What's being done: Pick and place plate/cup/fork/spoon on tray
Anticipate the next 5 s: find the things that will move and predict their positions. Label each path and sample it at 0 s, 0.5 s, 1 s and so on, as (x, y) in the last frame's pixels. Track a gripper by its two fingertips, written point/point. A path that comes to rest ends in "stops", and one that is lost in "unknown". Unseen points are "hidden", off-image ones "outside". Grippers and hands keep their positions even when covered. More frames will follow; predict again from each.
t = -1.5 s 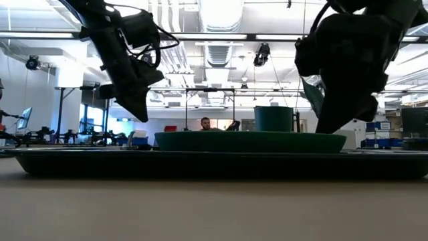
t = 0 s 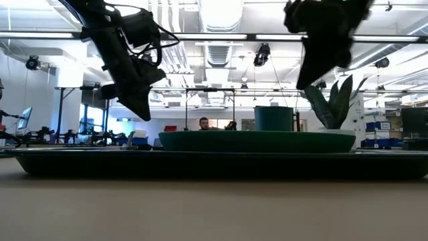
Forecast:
teal cup: (274, 127) (272, 127) (271, 127) (270, 127) (271, 127) (284, 125) (292, 120) (297, 120) (297, 123) (295, 125) (289, 126)
robot's right gripper: (296, 88)/(296, 88) (274, 88)/(276, 89) (282, 106)/(285, 108) (281, 102)/(285, 103) (277, 114)/(280, 115) (283, 133)/(283, 133) (289, 121)/(289, 121) (299, 124)/(299, 124) (300, 131)/(300, 131) (296, 133)/(296, 133) (281, 119)/(282, 120)

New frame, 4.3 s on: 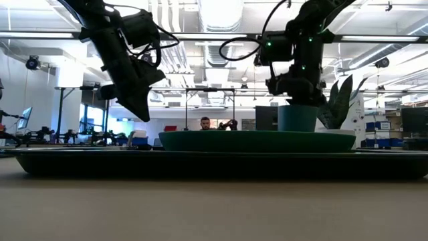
teal cup: (296, 125) (292, 126) (284, 127) stops
robot's left gripper: (147, 119)/(147, 119) (147, 119)/(147, 119) (147, 119)/(147, 119) (122, 129)/(122, 129) (132, 133)/(132, 133) (136, 158)/(136, 158) (147, 156)/(147, 156) (153, 151)/(153, 151) (156, 114)/(156, 114) (133, 45)/(133, 45) (125, 30)/(125, 30)
robot's right gripper: (297, 134)/(297, 134) (291, 128)/(291, 128) (276, 113)/(278, 115) (245, 65)/(247, 68) (240, 52)/(240, 52) (239, 51)/(239, 52) (239, 52)/(239, 52) (240, 52)/(240, 52) (235, 47)/(235, 47) (232, 17)/(232, 17) outside

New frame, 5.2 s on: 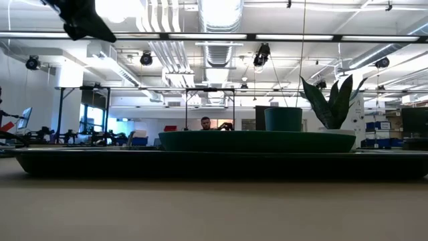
robot's left gripper: (116, 39)/(116, 39) (100, 26)/(100, 26) (96, 37)/(96, 37) (96, 51)/(96, 51) (106, 62)/(106, 62) (105, 74)/(105, 74) (107, 75)/(107, 75) (107, 85)/(107, 85) (110, 78)/(110, 78) (98, 75)/(98, 75) (96, 70)/(96, 70)
robot's right gripper: outside outside outside (340, 9)/(339, 9) (353, 20)/(353, 20) (348, 60)/(348, 60) (331, 80)/(331, 80) (332, 88)/(332, 88) (340, 74)/(340, 74) (351, 67)/(351, 67) (351, 72)/(351, 72)

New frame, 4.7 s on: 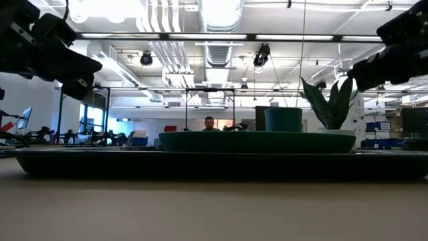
robot's left gripper: (98, 73)/(98, 73) (95, 75)/(95, 75) (95, 81)/(95, 81) (96, 76)/(96, 76) stops
robot's right gripper: (353, 75)/(353, 75) (351, 73)/(351, 73) (341, 77)/(341, 77) (360, 49)/(360, 50) (364, 52)/(363, 52) stops

